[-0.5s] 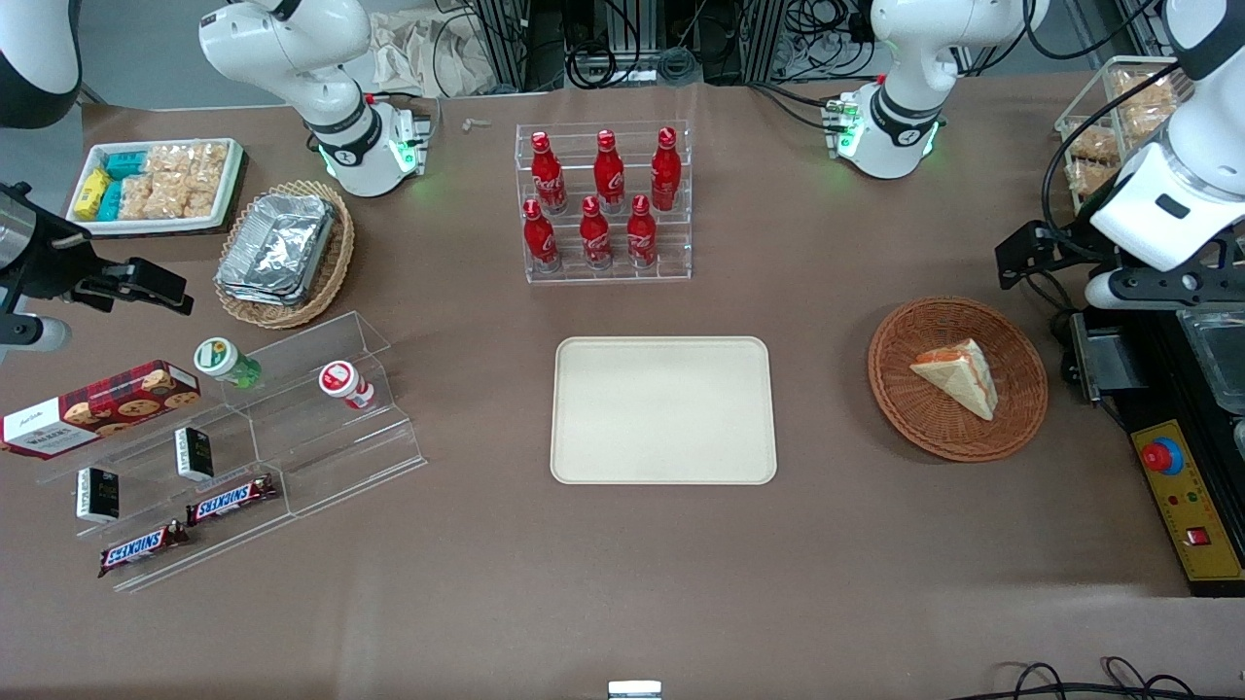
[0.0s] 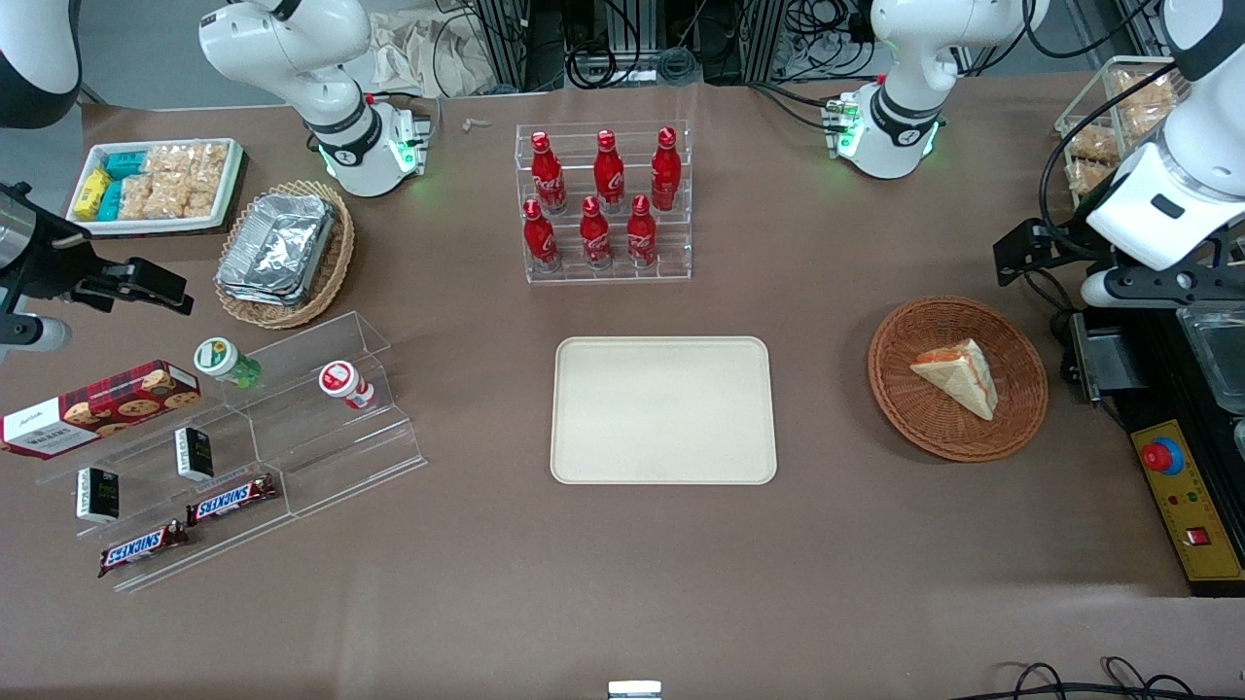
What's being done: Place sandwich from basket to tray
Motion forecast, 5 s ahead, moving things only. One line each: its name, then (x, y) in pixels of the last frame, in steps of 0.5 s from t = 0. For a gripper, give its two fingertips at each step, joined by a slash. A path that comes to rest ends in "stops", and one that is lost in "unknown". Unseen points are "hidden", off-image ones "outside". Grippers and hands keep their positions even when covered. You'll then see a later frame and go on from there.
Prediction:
gripper: (999, 280)/(1080, 281) (1005, 274)/(1083, 266) (992, 294)/(1055, 265) (995, 310)/(1042, 273) (999, 332)/(1033, 290) (967, 366)/(994, 323) (950, 378)/(973, 334) (941, 385)/(964, 342) (953, 379)/(967, 352) (959, 379)/(967, 363) (976, 351)/(983, 342)

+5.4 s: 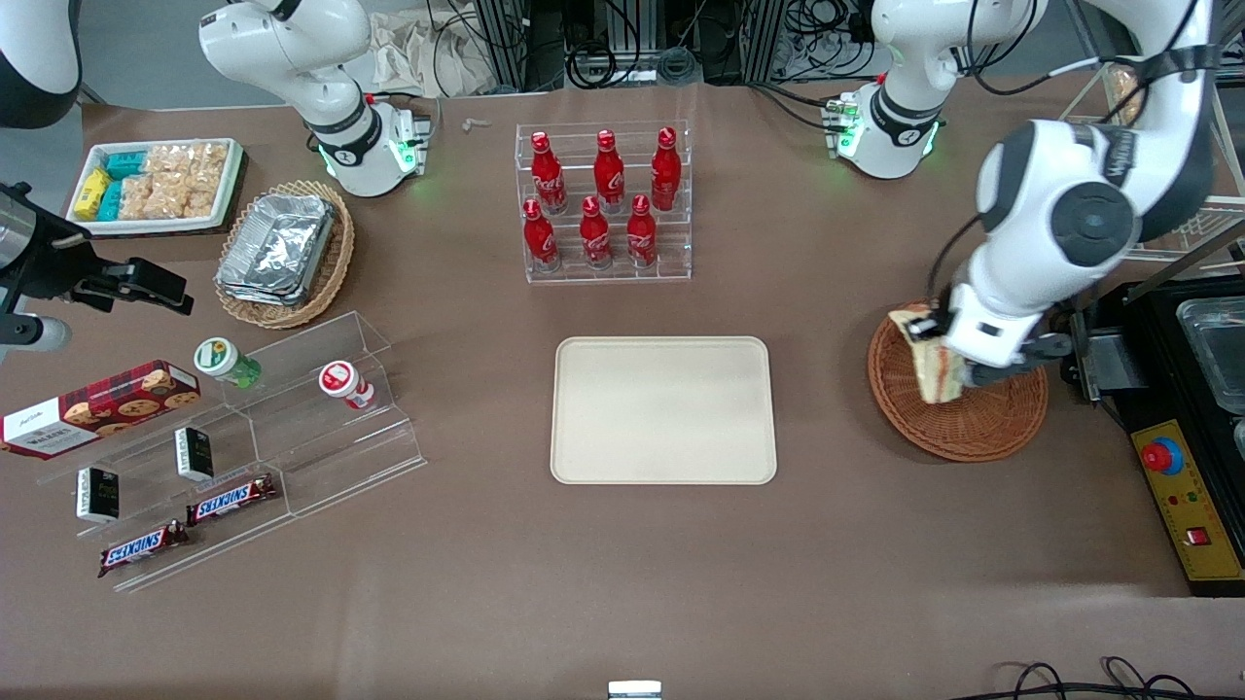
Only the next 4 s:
triangular sandwich: (930, 356) (855, 362) (798, 385) (754, 407) (755, 418) stops
gripper: (926, 337)/(939, 332) (857, 331)/(871, 331) (777, 351)/(790, 352) (751, 388)/(762, 387) (747, 405)/(758, 404) (738, 407)/(766, 404) (723, 414)/(778, 406) (740, 385)/(801, 375) (839, 340)/(909, 334)

